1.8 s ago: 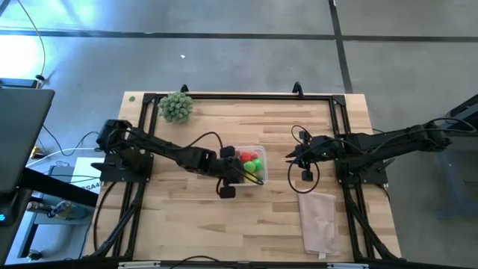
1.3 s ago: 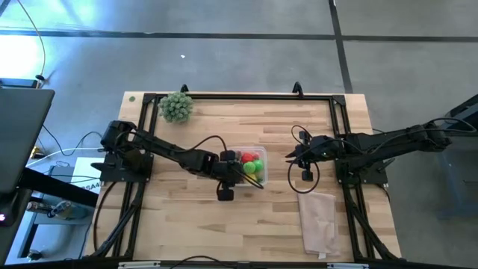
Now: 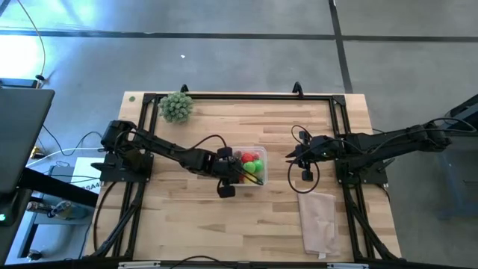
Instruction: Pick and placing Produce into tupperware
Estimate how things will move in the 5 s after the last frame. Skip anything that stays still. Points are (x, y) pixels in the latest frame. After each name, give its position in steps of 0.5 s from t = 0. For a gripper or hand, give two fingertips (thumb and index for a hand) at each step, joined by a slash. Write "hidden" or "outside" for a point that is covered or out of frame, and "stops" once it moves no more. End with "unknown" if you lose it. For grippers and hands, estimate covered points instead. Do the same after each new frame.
robot's left gripper: (238, 173)/(238, 177) (239, 170)/(240, 179) (242, 165)/(243, 171) (220, 157)/(220, 157) (191, 149)/(191, 150) (166, 160)/(166, 160) (154, 157)/(154, 157) (171, 165)/(171, 165) (181, 171)/(181, 172) stops

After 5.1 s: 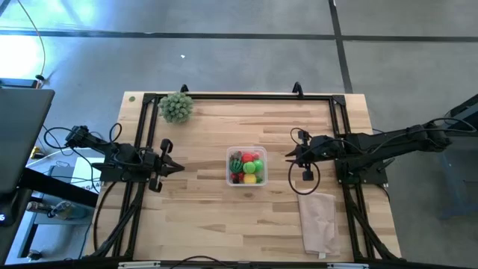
robot's right gripper: (285, 160)/(285, 157) (285, 160)/(285, 157) (285, 160)/(285, 156) (284, 159)/(285, 156) (278, 149)/(279, 146) (307, 132)/(307, 129) (313, 136)/(313, 133) (309, 146)/(309, 143) (303, 152)/(302, 149) (300, 156)/(299, 153) (299, 156)/(299, 153)

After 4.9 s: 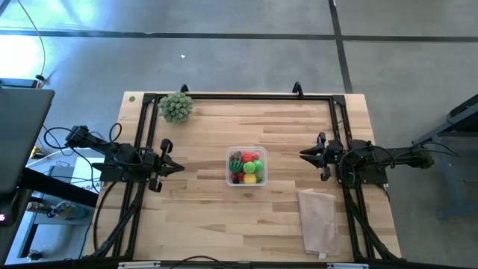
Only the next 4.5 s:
human hand: outside outside outside outside outside (0, 250)/(10, 239) (0, 241)/(13, 227) (0, 232)/(15, 216) stops

